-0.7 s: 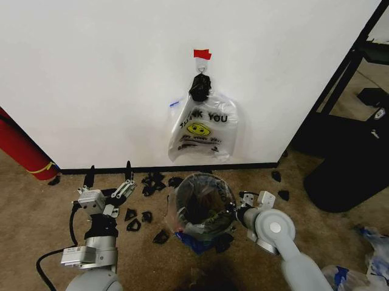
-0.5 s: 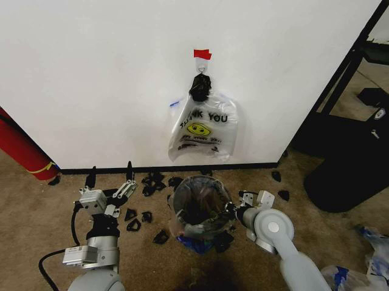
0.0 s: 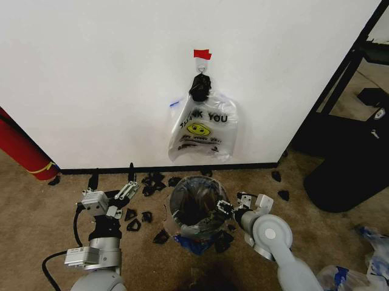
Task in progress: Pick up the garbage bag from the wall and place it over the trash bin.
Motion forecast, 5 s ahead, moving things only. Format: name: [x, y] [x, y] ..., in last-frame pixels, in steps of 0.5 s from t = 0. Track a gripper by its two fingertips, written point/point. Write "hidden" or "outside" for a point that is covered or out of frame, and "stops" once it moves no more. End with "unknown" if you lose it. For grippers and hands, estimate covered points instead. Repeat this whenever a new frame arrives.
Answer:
robot's left gripper: [98, 170]/[130, 164] [103, 171]/[134, 166] [130, 170]/[160, 172] [165, 166]/[192, 176] [192, 195]/[214, 210] [192, 195]/[214, 209] [129, 158]/[156, 160] [67, 169]/[100, 161] [86, 173]/[119, 168] [90, 171]/[122, 167] [93, 174]/[125, 170]
robot's right gripper: [230, 209]/[217, 202] [232, 209]/[215, 200] [236, 205]/[218, 198] [240, 202]/[221, 198] [233, 206]/[216, 197] [231, 204]/[215, 195] [283, 169]/[261, 162] [346, 184]/[309, 178] [333, 189]/[297, 182] [330, 186]/[293, 179] [321, 188]/[286, 182]

